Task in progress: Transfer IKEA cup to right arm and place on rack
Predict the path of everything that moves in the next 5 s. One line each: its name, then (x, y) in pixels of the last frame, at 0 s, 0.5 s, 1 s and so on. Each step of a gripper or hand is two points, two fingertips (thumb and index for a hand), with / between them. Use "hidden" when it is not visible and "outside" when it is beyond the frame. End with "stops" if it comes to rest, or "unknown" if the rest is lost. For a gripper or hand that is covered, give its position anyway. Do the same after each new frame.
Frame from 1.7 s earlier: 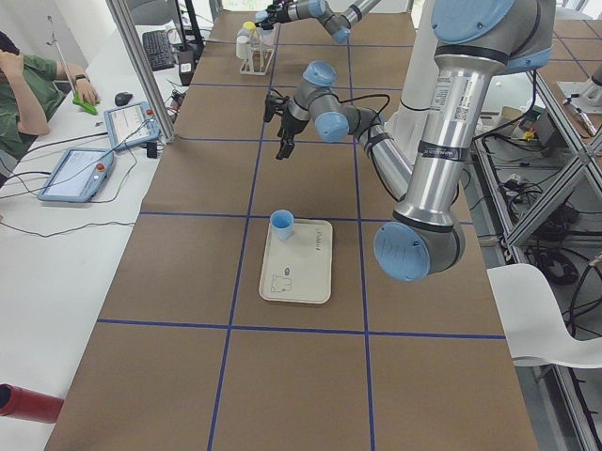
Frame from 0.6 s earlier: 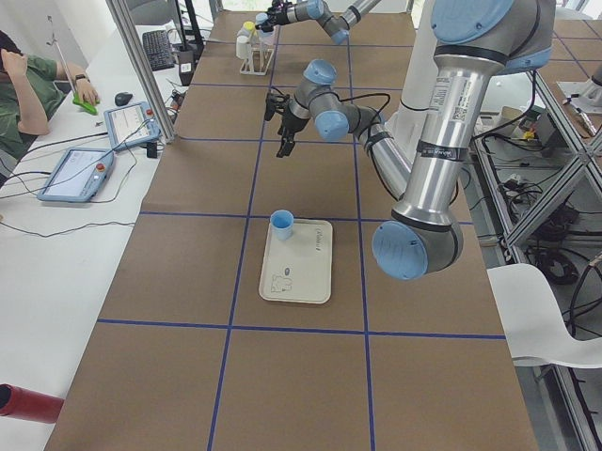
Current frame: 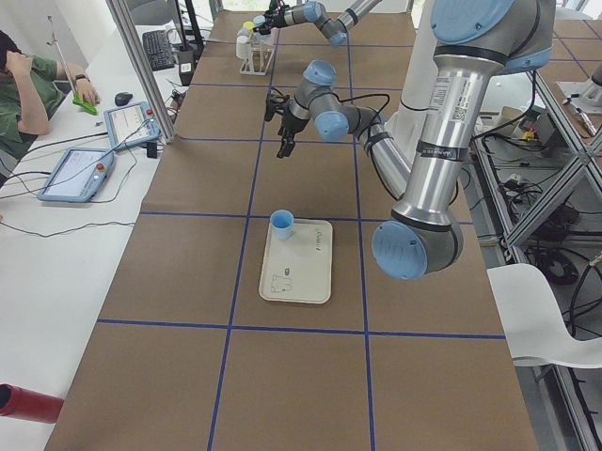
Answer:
pale blue cup: (262, 25) (263, 33) (265, 40) stops
hand on the left: (24, 56)/(9, 52) (24, 60)/(18, 58) (24, 64)/(27, 64) (20, 66)/(25, 67) (16, 68)/(20, 68) (14, 68)/(18, 68) (15, 66)/(21, 68) (17, 65)/(24, 67) (18, 63)/(25, 65) (18, 62)/(24, 63) (17, 60)/(20, 58)
robot's left gripper: (279, 157)/(280, 137) (279, 157)/(280, 136) (279, 156)/(280, 136) (274, 159)/(276, 138) (264, 185)/(268, 164) (267, 215)/(272, 195) (273, 231)/(277, 211) (273, 243)/(277, 223) (275, 244)/(278, 223) (279, 242)/(282, 222) (284, 230)/(284, 226)
robot's right gripper: (254, 30)/(258, 21) (254, 32)/(259, 20) (253, 29)/(257, 17) (250, 18)/(254, 9) (254, 22)/(257, 21) (259, 37)/(263, 42) (262, 45)/(266, 52) stops

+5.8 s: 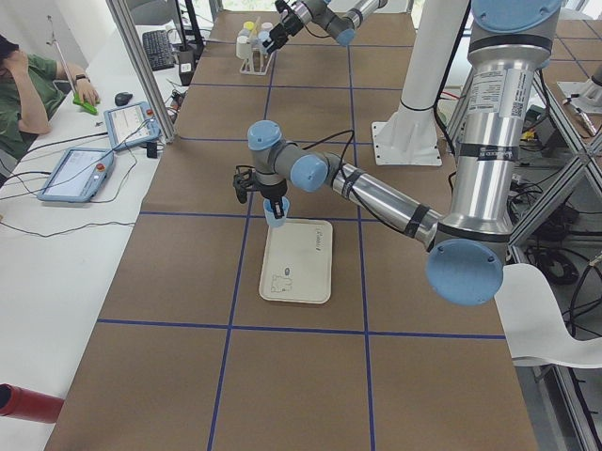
blue cup: (276, 211) (260, 181) (253, 147) (260, 120) (272, 97) (283, 76) (285, 72) (287, 69) (288, 66) stops
hand on the left: (16, 58)/(14, 51) (58, 63)/(60, 63) (83, 76)/(89, 80) (90, 81)/(97, 87) stops
robot's left gripper: (278, 215)/(278, 214) (262, 178)/(262, 178) (258, 152)/(257, 151) (270, 118)/(270, 117) (283, 98)/(283, 98) (291, 80)/(291, 79) (289, 77)/(289, 77) (291, 76)/(290, 76) (296, 74)/(296, 74) stops
robot's right gripper: (264, 48)/(268, 54) (264, 47)/(268, 55) (264, 45)/(271, 59) (273, 44)/(279, 62) (276, 42)/(283, 62) (276, 46)/(283, 67) (278, 49)/(285, 69) (279, 53)/(286, 72) stops

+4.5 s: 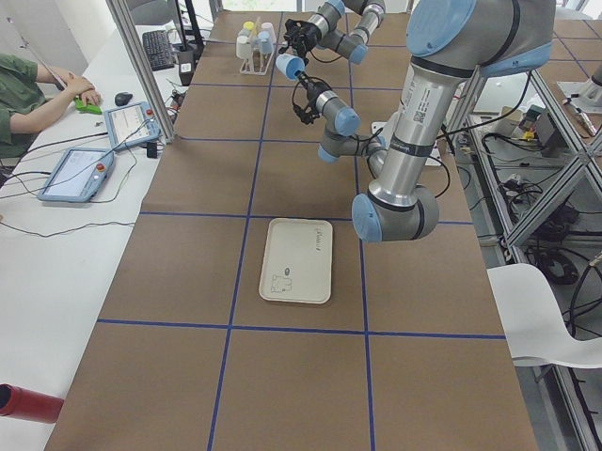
blue cup: (290, 66) (288, 64) (286, 62) (283, 60) (268, 60) (254, 60) (252, 48) (254, 34) (256, 20) (258, 23) (259, 27)
robot's left gripper: (298, 74)/(297, 73) (299, 73)/(299, 72) (302, 73)/(297, 66) (306, 79)/(295, 63) (301, 97)/(296, 77) (286, 125)/(289, 102) (271, 145)/(275, 122) (266, 165)/(270, 143) stops
robot's right gripper: (280, 55)/(288, 74) (280, 55)/(288, 75) (280, 58)/(285, 73) (272, 53)/(278, 68) (255, 50)/(259, 61) (243, 55)/(247, 59) (234, 45)/(238, 44) (238, 30)/(243, 24) (248, 23)/(253, 15) (251, 27)/(256, 19) (253, 33)/(258, 24)

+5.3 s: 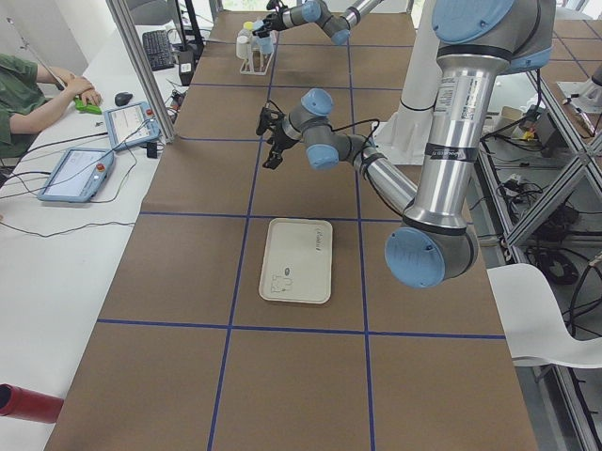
blue cup: (261, 29) (260, 31) (260, 34) (260, 36) (260, 37) (260, 38) (261, 41) (262, 45) stops
robot's left gripper: (265, 166)/(269, 145) (265, 167)/(269, 145) (265, 167)/(269, 145) (265, 167)/(269, 146) (265, 167)/(269, 145) (265, 167)/(269, 145) (265, 167)/(269, 145) (265, 167)/(269, 146) (248, 183)/(258, 164) (233, 232)/(250, 214) (237, 280)/(255, 255)
robot's right gripper: (254, 34)/(258, 26) (254, 36)/(258, 27) (254, 39)/(258, 30) (254, 41)/(259, 32) (255, 42)/(259, 33) (255, 43)/(260, 33) (256, 45)/(262, 32) (254, 38)/(260, 26) (255, 26)/(259, 11) (269, 13)/outside (286, 8)/(283, 0)

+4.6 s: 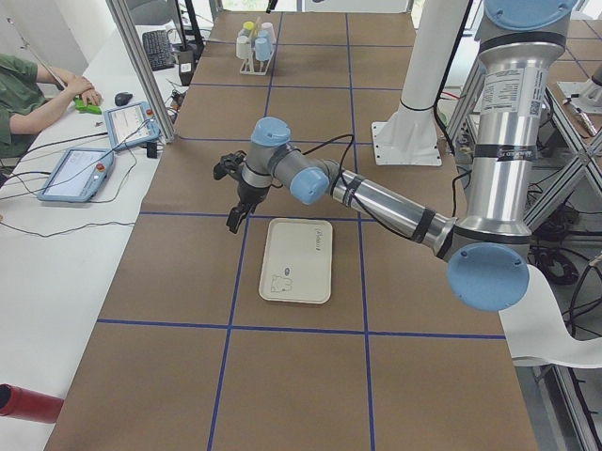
robot's left gripper: (233, 243)/(251, 223) (241, 287)/(258, 260) (261, 317)/(271, 285) (268, 330)/(277, 297) (261, 324)/(269, 291) stops
robot's right gripper: (273, 11)/outside (287, 7)/(285, 0) (290, 6)/outside (293, 10)/(291, 2) (293, 9)/(292, 3) (293, 6)/(292, 1) (296, 6)/(296, 0) stops

